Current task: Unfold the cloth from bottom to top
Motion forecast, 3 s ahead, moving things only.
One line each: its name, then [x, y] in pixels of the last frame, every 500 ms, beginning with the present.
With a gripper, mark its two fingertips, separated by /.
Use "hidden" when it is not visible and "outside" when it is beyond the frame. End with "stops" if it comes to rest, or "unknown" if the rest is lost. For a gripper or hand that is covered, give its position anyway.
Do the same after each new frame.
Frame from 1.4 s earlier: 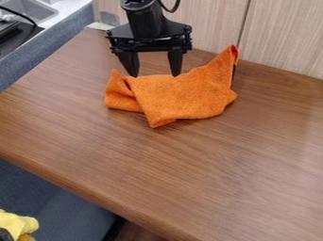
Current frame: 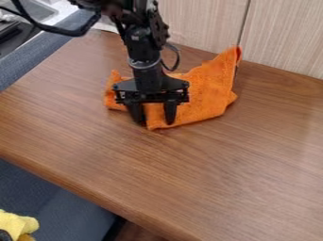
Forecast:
orange cloth: [178, 93] [177, 93] [174, 89] [171, 81] [167, 82] stops
black robot gripper: [141, 124]/[170, 124] [149, 123]/[163, 123] [151, 105]/[161, 106] [153, 78]/[162, 77] [146, 67]/[155, 64] [140, 71]/[152, 67] [133, 74]/[155, 66]

